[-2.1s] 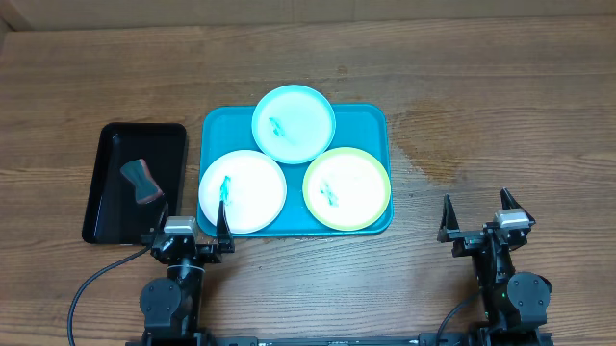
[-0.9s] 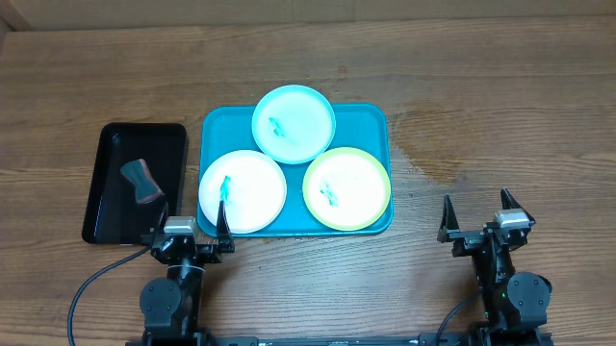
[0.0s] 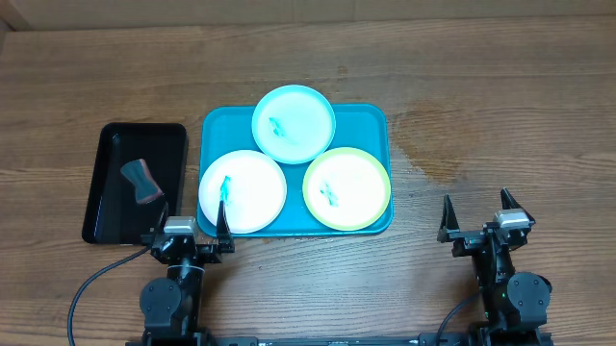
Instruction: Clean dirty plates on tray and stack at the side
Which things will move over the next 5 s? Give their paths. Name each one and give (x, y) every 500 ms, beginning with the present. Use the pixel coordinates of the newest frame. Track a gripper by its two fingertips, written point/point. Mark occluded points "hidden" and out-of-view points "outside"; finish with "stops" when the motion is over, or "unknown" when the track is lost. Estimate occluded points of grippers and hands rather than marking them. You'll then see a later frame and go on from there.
robot's left gripper: (168, 205)/(221, 204) (168, 205)/(221, 204) (168, 205)/(221, 204) (168, 205)/(221, 204) (168, 205)/(221, 204) (168, 205)/(221, 204) (168, 205)/(221, 204) (168, 205)/(221, 204) (166, 205)/(218, 203) (143, 200)/(212, 212) (131, 118)/(203, 123)

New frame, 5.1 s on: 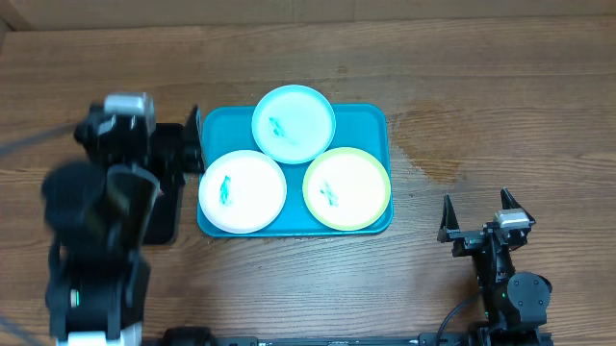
green and pink sponge: (141, 181) (141, 181) (141, 181) (141, 181) (141, 182) (141, 183) (139, 180) (137, 178) (125, 165) (105, 144) (100, 140)
robot's left gripper: (132, 103)/(201, 107) (71, 134)/(121, 103) (102, 174)/(143, 145) (123, 196)/(158, 172) (132, 200)/(161, 182) (144, 191)/(144, 190) (110, 177)/(149, 157) (127, 164)/(128, 164) (116, 180)/(143, 166) (116, 163)/(117, 163) (100, 126)/(101, 126)

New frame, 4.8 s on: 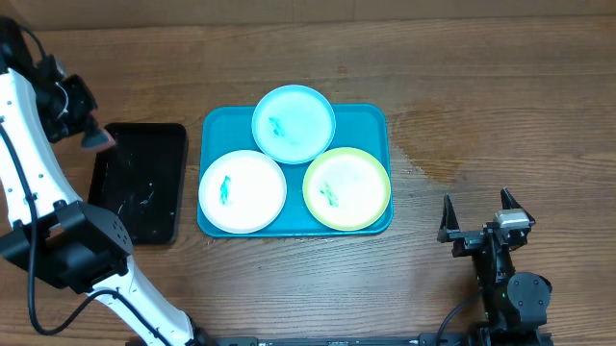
green and pink sponge: (93, 132) (111, 153) (131, 154) (213, 158) (249, 186) stops
robot's left gripper: (95, 123)/(95, 123) (139, 170)/(139, 170) (111, 139)/(111, 139) (236, 159)/(236, 159) (243, 189)/(260, 185) (228, 155)/(241, 151) (183, 149)/(231, 134) (182, 148)/(230, 133) (182, 148)/(230, 133) (183, 149)/(230, 134) (182, 147)/(216, 136)
robot's right gripper: (446, 197)/(501, 189) (446, 197)/(501, 189) (446, 197)/(501, 189) (446, 197)/(501, 189) (446, 197)/(501, 189) (446, 197)/(501, 189) (443, 196)/(498, 187) (429, 218)/(488, 180) (406, 133)/(452, 102) (315, 140)/(358, 131) (282, 171)/(303, 164)

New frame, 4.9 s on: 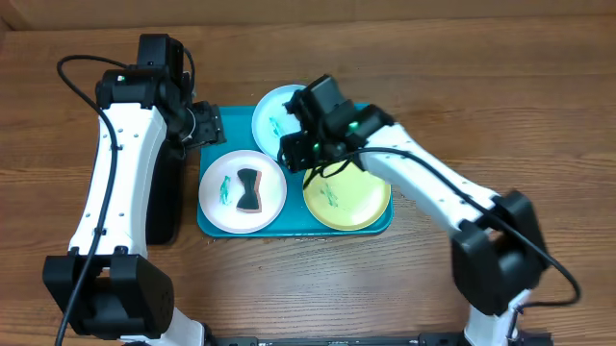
green and pink sponge: (249, 190) (249, 190) (249, 190) (250, 190) (251, 190) (251, 190) (245, 191) (223, 189) (222, 170) (237, 181) (215, 194)
robot's left gripper: (183, 148)/(219, 136) (182, 147)/(213, 137) (198, 158)/(226, 149) (219, 177)/(242, 170) (239, 186)/(258, 181) (244, 191)/(258, 187) (241, 191)/(242, 191) (209, 191)/(209, 191) (228, 160)/(228, 160) (235, 178)/(235, 178) (202, 196)/(202, 196)
robot's right gripper: (285, 166)/(306, 159) (280, 186)/(296, 181) (289, 186)/(296, 184) (291, 189)/(297, 187) stops

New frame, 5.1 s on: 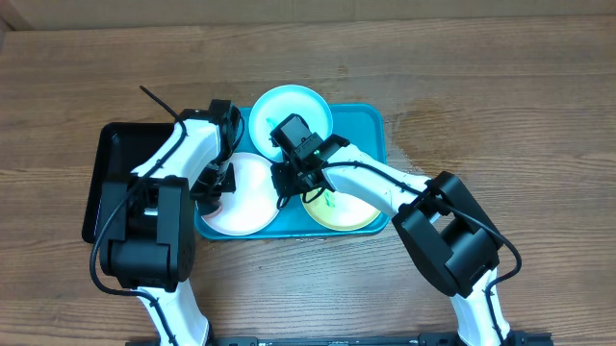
green and pink sponge: (211, 197) (199, 173) (138, 171) (116, 181) stops
white plate: (241, 194) (243, 194) (240, 191) (233, 133) (248, 132) (246, 140) (306, 128) (397, 116) (438, 127) (447, 130) (447, 130)
robot's left gripper: (198, 201)/(198, 201) (192, 166)/(192, 166) (128, 168)/(128, 168) (108, 177)/(108, 177) (108, 177)/(108, 177) (108, 177)/(108, 177) (111, 176)/(111, 176) stops
robot's right gripper: (289, 191)/(293, 190) (293, 191)/(293, 190) (284, 173)/(284, 173) (274, 121)/(274, 121) (271, 114)/(271, 114) (272, 126)/(272, 126) (356, 117)/(356, 117) (467, 118)/(467, 118) (482, 135)/(502, 142) (426, 66)/(448, 66) (324, 108)/(344, 97)

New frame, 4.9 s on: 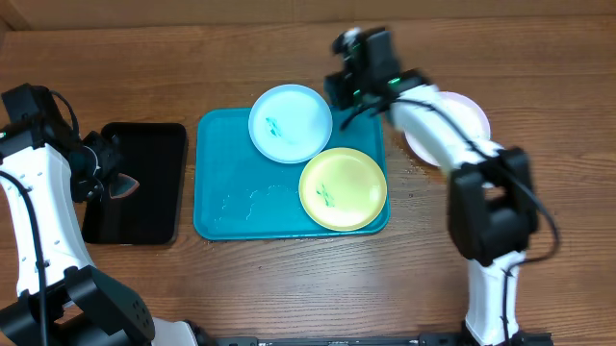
green and pink sponge: (120, 179) (120, 179) (120, 179) (121, 179) (121, 179) (141, 173) (219, 147) (241, 154) (237, 172) (231, 165) (240, 172)
light blue plate: (291, 124) (291, 124) (260, 161) (245, 175) stops
robot's left gripper: (112, 175)/(113, 174) (112, 175)/(113, 174) (112, 175)/(113, 174) (113, 174)/(113, 174) (113, 175)/(113, 174) (138, 168)/(138, 168) (218, 143)/(219, 142) (240, 152)/(240, 152) (241, 172)/(242, 171) (207, 173)/(208, 173) (240, 165)/(240, 165)
robot's right gripper: (329, 96)/(350, 87) (329, 113)/(336, 109) (298, 145)/(299, 144) (281, 149)/(287, 143) (279, 157)/(283, 153) (292, 162)/(292, 162) (298, 165)/(298, 165) stops

